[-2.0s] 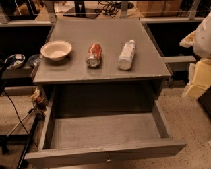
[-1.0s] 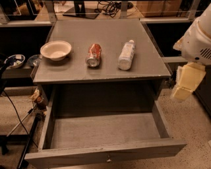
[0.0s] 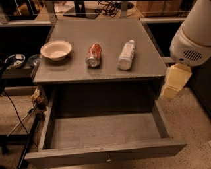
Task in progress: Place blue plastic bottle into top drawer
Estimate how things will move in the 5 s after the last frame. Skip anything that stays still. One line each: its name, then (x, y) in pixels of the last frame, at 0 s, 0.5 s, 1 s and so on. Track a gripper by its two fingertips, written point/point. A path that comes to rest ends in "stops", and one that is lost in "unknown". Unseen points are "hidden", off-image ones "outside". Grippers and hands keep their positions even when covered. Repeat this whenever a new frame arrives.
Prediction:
robot gripper with yellow fingers: (164, 100)/(171, 50) (158, 96)/(167, 49) (153, 93)/(164, 48) (150, 91)/(162, 47) (147, 88)/(160, 46) (142, 84)/(156, 44) (134, 80)/(150, 42) (132, 75)/(149, 39) (133, 75)/(150, 40) (133, 76)/(151, 42) (134, 80)/(154, 47)

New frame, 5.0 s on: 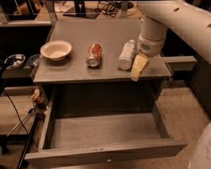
robot gripper with yellow fingers: (134, 80)/(154, 47) (132, 71)/(157, 47) (130, 66)/(158, 45) (131, 66)/(160, 45) (137, 70)/(168, 47) (133, 66)/(163, 43) (129, 61)/(158, 39) (131, 64)/(164, 40) (133, 64)/(165, 41) (135, 64)/(166, 41) (136, 63)/(165, 41)

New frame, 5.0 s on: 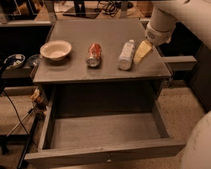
robot gripper with yellow fingers: (136, 63)/(165, 41) (137, 60)/(160, 38) (138, 59)/(158, 37) (139, 58)/(158, 36) (140, 57)/(158, 36) (135, 58)/(152, 36) (134, 57)/(151, 35) (131, 51)/(147, 29) (129, 52)/(146, 30) (127, 52)/(144, 31) (124, 53)/(141, 32)

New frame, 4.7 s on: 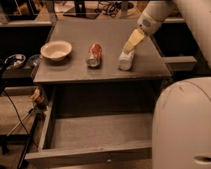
clear plastic bottle with blue label: (127, 55) (127, 55) (128, 56) (130, 56) (132, 57) (132, 59) (133, 60) (134, 61) (135, 60) (135, 59) (137, 58)
robot gripper with yellow fingers: (126, 52)/(143, 30) (123, 54)/(141, 32) (122, 56)/(139, 34) (121, 57)/(137, 36) (119, 58)/(136, 38) (120, 58)/(132, 44) (121, 58)/(130, 48) (122, 57)/(128, 50) (122, 56)/(128, 50) (123, 55)/(129, 48) (125, 53)/(131, 47)

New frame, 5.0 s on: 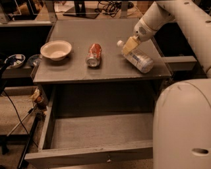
clear plastic bottle with blue label: (137, 58) (140, 53) (142, 50) (143, 50) (144, 47) (145, 45) (146, 41) (149, 35) (152, 31) (156, 28) (161, 26)
robot gripper with yellow fingers: (125, 53)/(131, 47) (127, 47)/(133, 41) (129, 45)/(134, 38) (130, 44)/(136, 37) (132, 40)/(138, 34) (134, 38)/(139, 31) (135, 34)/(140, 28) (137, 28)/(143, 22) (141, 23)/(146, 17) (144, 20)/(150, 14) (150, 16)/(155, 11)

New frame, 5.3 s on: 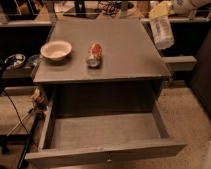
clear plastic bottle with blue label: (162, 27) (162, 24) (162, 22) (167, 23) (172, 24) (177, 25) (180, 25) (186, 28) stops
robot gripper with yellow fingers: (150, 16)/(155, 11) (149, 14)/(155, 8) (150, 11)/(155, 6) (156, 11)/(161, 6) (162, 11)/(166, 6) (167, 11)/(171, 6) (170, 10)/(174, 5) (176, 11)/(180, 6) (178, 11)/(181, 6) stops

